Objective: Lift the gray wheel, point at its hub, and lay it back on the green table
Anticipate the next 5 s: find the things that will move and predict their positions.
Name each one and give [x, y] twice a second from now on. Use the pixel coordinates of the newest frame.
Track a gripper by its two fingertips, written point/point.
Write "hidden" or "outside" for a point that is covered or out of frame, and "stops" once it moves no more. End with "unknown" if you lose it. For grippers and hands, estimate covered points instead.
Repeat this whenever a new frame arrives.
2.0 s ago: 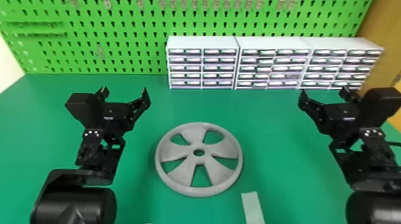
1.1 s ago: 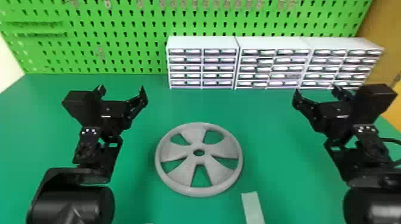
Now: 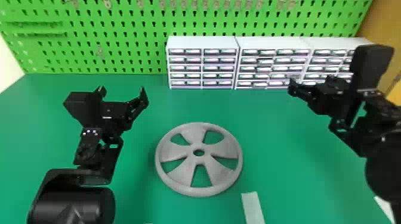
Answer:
robot's left gripper: [108, 86]/[144, 87] [110, 87]/[146, 88] [110, 86]/[147, 87] [111, 86]/[147, 88] [113, 86]/[149, 88] [116, 89]/[151, 92] [119, 91]/[154, 94] stops
robot's right gripper: [292, 79]/[325, 76] [288, 83]/[319, 82] [277, 88]/[307, 86] [256, 87]/[284, 84] [243, 108]/[269, 105] [234, 127]/[258, 123] [227, 138]/[250, 135] [228, 149]/[251, 146] [226, 154]/[249, 150] [227, 158]/[242, 155] [233, 156]/[236, 156]

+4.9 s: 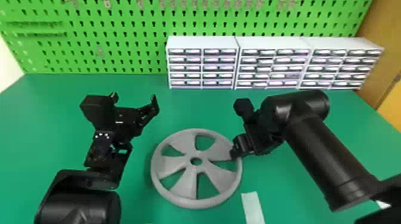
gray five-spoke wheel: [196, 166] [201, 161] [206, 156] [212, 141] [219, 110] [224, 85] [226, 78] [229, 74] [240, 71] [242, 69] [244, 65]
robot's left gripper: [120, 93]/[155, 95] [119, 93]/[154, 95] [119, 93]/[154, 95] [119, 93]/[155, 96] [120, 94]/[155, 96] [119, 94]/[155, 96] [120, 94]/[155, 96] [121, 97]/[155, 98] [129, 99]/[163, 101] [139, 97]/[174, 99] [150, 97]/[186, 105]
robot's right gripper: [233, 157]/[236, 156] [233, 157]/[236, 156] [237, 152]/[240, 152] [247, 136]/[251, 135] [256, 109]/[260, 109] [264, 86]/[268, 87] [271, 72]/[275, 72] [277, 76]/[281, 76] [289, 75]/[293, 75] [289, 72]/[293, 72] [290, 68]/[295, 68]

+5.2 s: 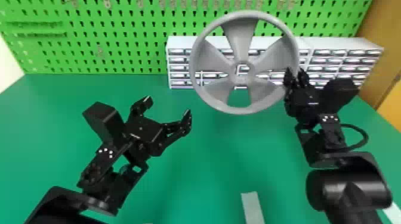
gray five-spoke wheel: [244, 63] [242, 62] [241, 62] [239, 62] [232, 61] [225, 60] [219, 61] [214, 63] stops
robot's left gripper: [156, 98]/[191, 109] [157, 93]/[191, 106] [179, 92]/[191, 96] [186, 94]/[186, 94] [195, 82]/[195, 83] [201, 78]/[201, 78] [213, 73]/[214, 74] [213, 74]/[214, 74] [212, 74]/[212, 74] stops
robot's right gripper: [291, 66]/[296, 66] [290, 64]/[295, 64] [289, 64]/[294, 64] [287, 63]/[291, 63] [280, 63]/[284, 63] [272, 61]/[276, 61] [265, 62]/[269, 62] [261, 63]/[266, 63] stops

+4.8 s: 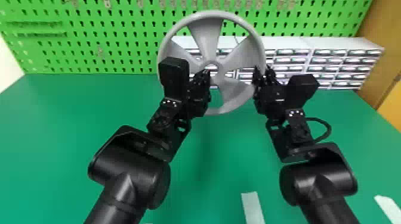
gray five-spoke wheel: [211, 63] [212, 63] [212, 63] [214, 63] [220, 62] [226, 63] [233, 64] [233, 65] [233, 67] [228, 75] [227, 89]
robot's left gripper: [210, 71]/[211, 71] [211, 71]/[211, 71] [211, 71]/[212, 71] [210, 72]/[210, 72] [195, 68]/[196, 68] [170, 73]/[171, 73] [151, 81]/[152, 82] [149, 82]/[149, 82] [149, 82]/[149, 82] [148, 81]/[148, 81] [149, 77]/[149, 77]
robot's right gripper: [259, 64]/[263, 64] [259, 64]/[263, 64] [259, 64]/[263, 64] [261, 65]/[265, 64] [268, 64]/[272, 64] [273, 66]/[277, 66] [280, 69]/[284, 69] [280, 69]/[284, 69] [278, 70]/[282, 70] [272, 80]/[276, 80] [272, 95]/[275, 96]

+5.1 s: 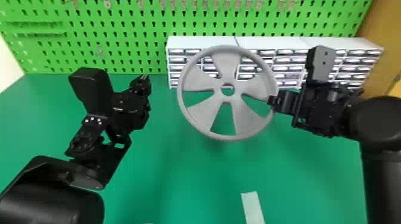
gray five-spoke wheel: [227, 93] [223, 106] [221, 116] [219, 138] [222, 153] [223, 155] [222, 157] stops
robot's left gripper: [150, 76]/[150, 76] [152, 76]/[152, 76] [153, 76]/[153, 76] [155, 78]/[156, 78] [157, 78]/[158, 78] stops
robot's right gripper: [271, 99]/[275, 100] [265, 113]/[268, 114] [262, 120]/[266, 121] [258, 138]/[262, 139] [261, 154]/[265, 154] [261, 157]/[265, 158] [260, 160]/[264, 161] [260, 162]/[264, 163] [259, 165]/[267, 167] [250, 161]/[276, 166] [251, 158]/[279, 163]

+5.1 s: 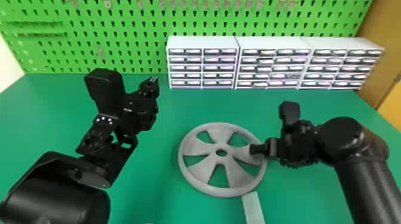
robot's left gripper: [159, 79]/[159, 79] [158, 79]/[158, 80] [156, 80]/[157, 80] [153, 84]/[153, 84] [145, 87]/[157, 88] [136, 90]/[169, 94] [131, 92]/[169, 97] [127, 75]/[166, 80] [108, 16]/[154, 22] outside outside
robot's right gripper: [252, 153]/[281, 158] [271, 111]/[301, 118] [286, 92]/[320, 97] [287, 91]/[322, 95] [283, 93]/[318, 96] [282, 92]/[318, 95] [281, 93]/[316, 95] [285, 77]/[321, 79] [294, 29]/[337, 29] outside outside

